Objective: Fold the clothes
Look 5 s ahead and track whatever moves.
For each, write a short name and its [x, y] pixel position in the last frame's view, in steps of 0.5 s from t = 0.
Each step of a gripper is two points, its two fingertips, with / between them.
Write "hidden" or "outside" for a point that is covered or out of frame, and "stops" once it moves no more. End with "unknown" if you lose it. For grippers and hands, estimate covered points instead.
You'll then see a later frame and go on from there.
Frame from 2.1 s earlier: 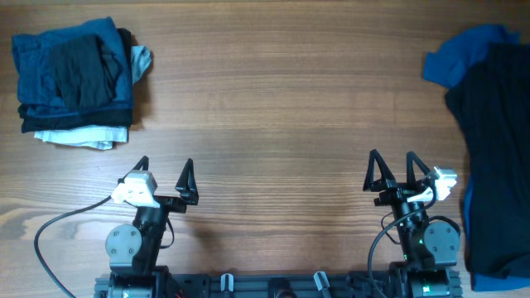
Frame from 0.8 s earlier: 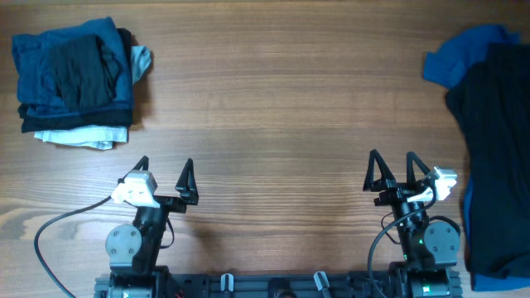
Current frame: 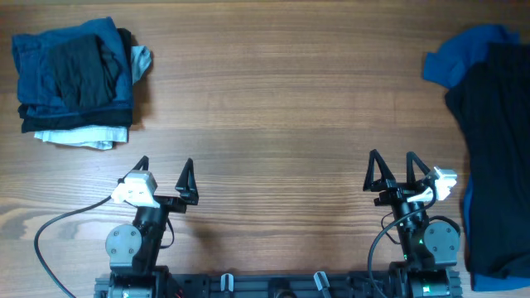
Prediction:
robot's right gripper: [377, 151]/[410, 153] [377, 151]/[410, 153] [377, 151]/[411, 153] [379, 150]/[412, 153] [395, 133]/[435, 141] [412, 65]/[459, 80] [448, 51]/[492, 70] [454, 69]/[474, 75] [448, 90]/[468, 97] [448, 86]/[465, 94] [442, 95]/[459, 103]

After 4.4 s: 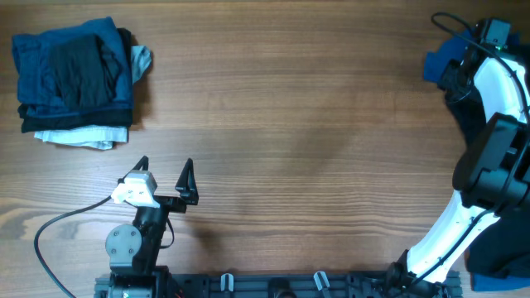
black shirt: [501, 157] [501, 157] [501, 157] [501, 157] [509, 151] [429, 138] [348, 129] [343, 130] stops
robot's left gripper: [146, 157]/[187, 159] [146, 157]/[187, 159] [146, 157]/[187, 159] [146, 157]/[187, 159] [146, 157]/[187, 159] [146, 157]/[187, 159] [146, 157]/[187, 159] [146, 157]/[187, 159] [151, 150]/[193, 158] [169, 111]/[208, 117] [197, 119]/[210, 120]
robot's right gripper: [449, 84]/[467, 92] [442, 95]/[459, 103] [446, 92]/[465, 101] [453, 102]/[454, 102] [508, 59]/[509, 59] [476, 1]/[477, 1] [241, 79]/[242, 79] [217, 99]/[226, 95] [237, 88]/[248, 85] [353, 89]/[369, 92] [393, 98]/[411, 104]

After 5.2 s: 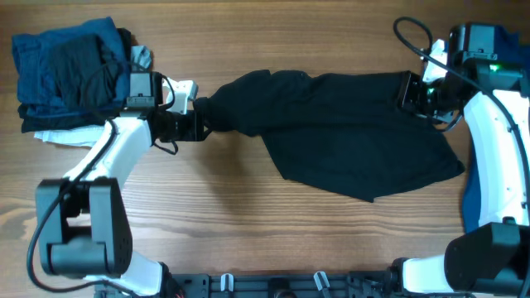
black shirt: [341, 130] [341, 130] [342, 126] [343, 121] [346, 113] stops
robot's left gripper: [197, 127]/[213, 127] [201, 118]/[220, 121] [202, 118]/[222, 121] [202, 120]/[223, 122] [203, 122]/[223, 124] [204, 124]/[220, 122] [204, 125]/[218, 117] [209, 118]/[222, 109] [212, 111]/[219, 107] [217, 115]/[227, 108] [213, 129]/[224, 121]
robot's right gripper: [392, 103]/[411, 110] [393, 131]/[405, 136] [415, 153]/[416, 153] [431, 112]/[431, 112] [429, 90]/[438, 94] [438, 76]/[450, 81] [422, 89]/[436, 96] [375, 130]/[384, 136] [345, 160]/[345, 160] [350, 159]/[352, 160] [350, 159]/[352, 160]

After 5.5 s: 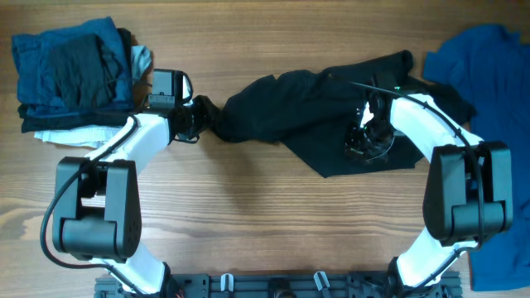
robot's left gripper: [206, 122]/[220, 113] [212, 120]/[225, 112] [214, 122]/[227, 114] [207, 118]/[221, 110] [206, 121]/[221, 113] [215, 120]/[231, 113] [220, 118]/[228, 115] [222, 100]/[222, 100] [220, 86]/[220, 86] stops
robot's right gripper: [350, 157]/[353, 158] [350, 157]/[353, 158] [350, 157]/[353, 158] [350, 157]/[353, 158] [350, 157]/[353, 159] [350, 157]/[353, 159] [351, 158]/[352, 158] [369, 170]/[369, 170] [405, 159]/[405, 159] [417, 108]/[419, 109] [387, 144]/[392, 148]

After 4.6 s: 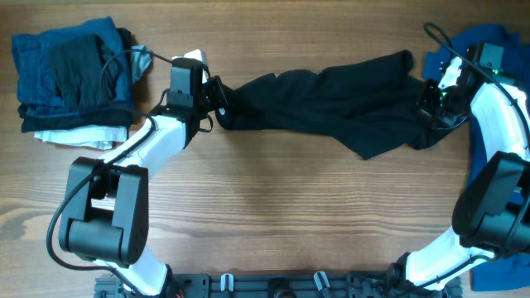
robot's left gripper: [218, 86]/[219, 86] [218, 87]/[219, 87] [218, 88]/[219, 88] [218, 90]/[219, 90] [218, 92]/[218, 92] [218, 99]/[218, 99] stops
robot's right gripper: [411, 110]/[414, 112] [383, 150]/[388, 154] [370, 150]/[377, 158] [368, 153]/[368, 153] [390, 146]/[391, 146] [388, 113]/[388, 113] [384, 66]/[398, 70] [377, 96]/[386, 96] [366, 103]/[380, 102] [363, 103]/[380, 102] [358, 101]/[374, 99]

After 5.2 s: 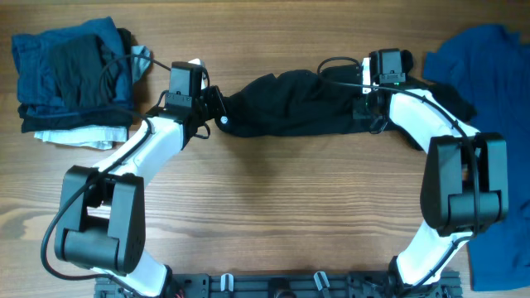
black shirt: [343, 101] [343, 101] [338, 102] [338, 102] [338, 102] [338, 102] [337, 102] [333, 101] [327, 105] [315, 118] [303, 130]
robot's left gripper: [214, 100]/[219, 98] [213, 100]/[220, 98] [209, 114]/[221, 109] [218, 98]/[228, 89] [222, 104]/[230, 93] [221, 107]/[230, 96] [219, 105]/[226, 96] [223, 99]/[223, 99] [195, 57]/[195, 57] [153, 37]/[153, 37] [90, 41]/[90, 41]
robot's right gripper: [359, 106]/[374, 105] [371, 103]/[372, 103] [393, 113]/[394, 113] [393, 113]/[394, 113] [393, 113]/[394, 113] [393, 113]/[394, 113] [394, 113]/[394, 113] [394, 114]/[394, 114] [409, 106]/[409, 106] [444, 90]/[445, 90] [497, 78]/[498, 78]

